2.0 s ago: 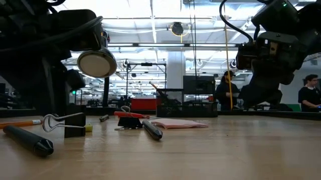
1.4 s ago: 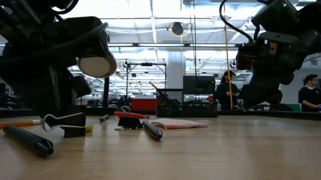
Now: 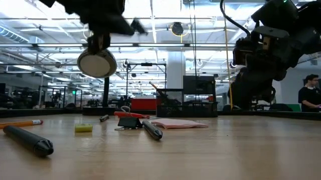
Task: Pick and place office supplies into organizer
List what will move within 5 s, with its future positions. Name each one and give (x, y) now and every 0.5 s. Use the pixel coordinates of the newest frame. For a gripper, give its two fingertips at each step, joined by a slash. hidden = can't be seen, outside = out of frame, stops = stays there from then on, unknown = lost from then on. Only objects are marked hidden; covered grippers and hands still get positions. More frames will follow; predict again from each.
black binder clip: (138, 26) (144, 21) (149, 16) stops
robot's left gripper: (135, 33)/(135, 32) (145, 14)/(145, 14) (149, 17)/(149, 17) (150, 18)/(150, 18) (150, 18)/(150, 18) (151, 19)/(151, 19) stops
robot's right gripper: (235, 92)/(235, 98) (207, 54)/(207, 62) (197, 9)/(196, 16) outside/(174, 4) outside/(162, 9) outside/(156, 10) (156, 1)/(154, 14) (156, 5)/(155, 18) (152, 4)/(152, 17) (151, 6)/(151, 14) outside/(143, 4)

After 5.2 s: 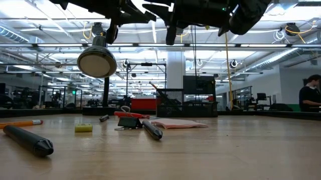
black binder clip: (150, 15) (150, 15) (150, 12) (150, 12) (150, 12) (150, 12) (170, 36) (180, 65) (173, 81) (166, 96) (169, 103)
robot's left gripper: (150, 19)/(150, 19) (150, 20)/(150, 20) (150, 16)/(151, 16) (150, 16)/(150, 16) (150, 16)/(150, 16) (145, 33)/(147, 27) (131, 40)/(137, 29) (126, 34)/(131, 23) (127, 32)/(132, 20) (127, 30)/(131, 19) (127, 30)/(131, 17)
robot's right gripper: (144, 0)/(143, 5) outside/(143, 0) (150, 0)/(147, 10) (150, 3)/(148, 10) (149, 8)/(149, 8) (150, 8)/(150, 8) (167, 31)/(167, 31) (180, 68)/(180, 68) (174, 82)/(174, 82) (168, 96)/(168, 96) (171, 98)/(173, 100)

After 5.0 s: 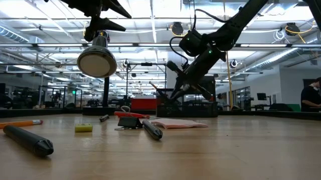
robot's left gripper: (127, 30)/(131, 17) (127, 29)/(131, 17) (119, 33)/(115, 22) (125, 70)/(119, 66) (123, 104)/(113, 109) (131, 99)/(122, 105) (131, 105)/(127, 108) (137, 113)/(133, 117) (141, 106)/(140, 107) (141, 100)/(138, 101) (134, 111)/(130, 114)
robot's right gripper: (171, 98)/(173, 100) (161, 85)/(166, 91) (163, 51)/(166, 59) (187, 68)/(191, 76) (193, 49)/(195, 59) (193, 51)/(196, 61) (194, 52)/(196, 61) (193, 51)/(195, 60) (193, 51)/(196, 61) (194, 54)/(197, 63) (195, 54)/(197, 64)

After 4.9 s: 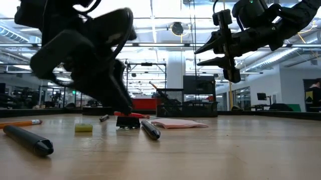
black binder clip: (128, 121) (128, 119) (140, 89) (155, 58) (165, 38) (167, 29) (167, 27) (169, 24) (170, 22) (170, 22) (172, 28)
robot's left gripper: (134, 111)/(130, 114) (133, 114)/(132, 114) (146, 77)/(146, 77) (139, 69)/(139, 69) (167, 37)/(167, 37) (167, 28)/(167, 28) (166, 28)/(166, 28) (167, 27)/(167, 27) (167, 25)/(167, 25) (168, 25)/(168, 25) (160, 50)/(165, 39)
robot's right gripper: (195, 54)/(197, 64) (195, 54)/(197, 64) (191, 30)/(191, 40) outside/(193, 10) outside outside/(175, 9) outside/(169, 10) outside/(163, 15) (166, 7)/(164, 14) (165, 12)/(165, 12) (167, 18)/(167, 18)

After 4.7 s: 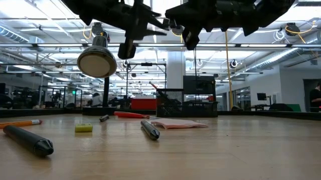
black binder clip: (171, 22) (173, 31) (176, 48) (172, 68) (169, 88) (171, 100) (172, 104) stops
robot's left gripper: (167, 33)/(168, 29) (148, 61)/(155, 49) (132, 25)/(137, 15) (115, 1)/outside (115, 0)/outside (115, 0)/outside (113, 7)/outside (116, 23)/(117, 12) (110, 31)/(102, 21) (100, 72)/(80, 69) (96, 105)/(70, 109)
robot's right gripper: (166, 13)/(166, 14) (167, 24)/(167, 24) (172, 43)/(172, 43) (167, 63)/(167, 63) (165, 88)/(165, 88) (168, 94)/(169, 94) (163, 76)/(165, 78) (165, 46)/(166, 49) (162, 44)/(164, 48) (163, 45)/(164, 49) (163, 41)/(164, 46)

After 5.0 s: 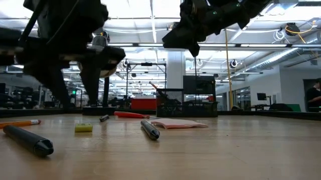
yellow eraser: (84, 128) (84, 128) (83, 128) (80, 128) (82, 128) (88, 125) (102, 117) (112, 121) stops
robot's left gripper: (96, 105)/(70, 109) (94, 121)/(68, 126) (96, 129)/(68, 134) (88, 131)/(73, 133) (89, 131)/(79, 132) (103, 116)/(95, 117) (110, 113)/(104, 114) (126, 107)/(123, 108) (137, 83)/(137, 81) (114, 107)/(113, 106) (113, 52)/(114, 48)
robot's right gripper: (163, 41)/(164, 46) (163, 40)/(164, 45) (163, 40)/(164, 45) (163, 40)/(164, 45) (163, 40)/(164, 45) (163, 41)/(164, 46) (164, 43)/(165, 48) (166, 48)/(167, 51) (176, 48)/(176, 52) (175, 42)/(175, 47) (153, 53)/(153, 58)

